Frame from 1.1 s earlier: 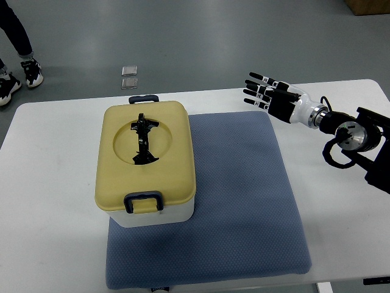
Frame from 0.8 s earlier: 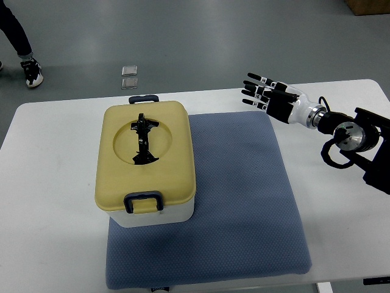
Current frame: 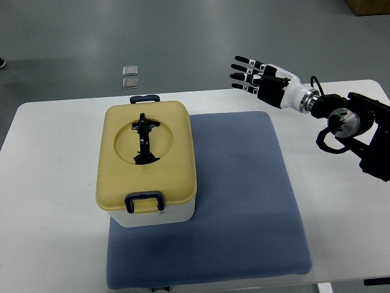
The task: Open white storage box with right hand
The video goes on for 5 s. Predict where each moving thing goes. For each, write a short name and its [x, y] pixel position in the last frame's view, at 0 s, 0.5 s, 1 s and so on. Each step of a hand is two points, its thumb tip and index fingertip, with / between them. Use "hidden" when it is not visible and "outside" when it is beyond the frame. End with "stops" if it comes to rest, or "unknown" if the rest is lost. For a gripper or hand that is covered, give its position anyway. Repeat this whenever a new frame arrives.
yellow lid with black handle: [146, 154] [146, 154] [146, 154] [146, 154] [146, 154] [146, 154] [145, 154] [144, 154] [142, 154] [135, 154] [135, 135]
white and black robot hand: [252, 81]/[235, 58] [219, 69]/[217, 34] [186, 92]/[156, 40] [165, 116]/[105, 83] [166, 143]/[105, 137] [156, 142]/[102, 139] [152, 140]/[113, 141] [149, 136]/[123, 140] [146, 132]/[129, 139] [140, 127]/[121, 134] [140, 101]/[121, 104]

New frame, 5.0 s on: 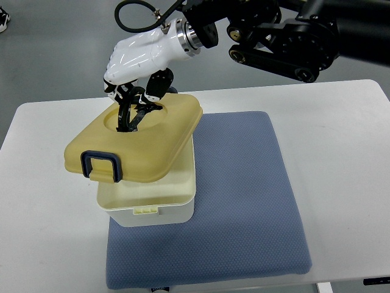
yellow lid with black handle: [135, 136] [165, 88] [215, 65] [239, 82] [261, 99] [268, 116] [257, 138] [248, 148] stops
white and black robot hand: [140, 101]/[121, 105] [178, 49]/[159, 47] [230, 28]/[213, 24] [255, 50]/[239, 46] [276, 72]/[262, 69] [282, 93]/[269, 91] [271, 117]/[259, 116] [265, 132]/[233, 117] [258, 131]/[220, 99] [245, 110]/[226, 74] [249, 85]/[244, 58]

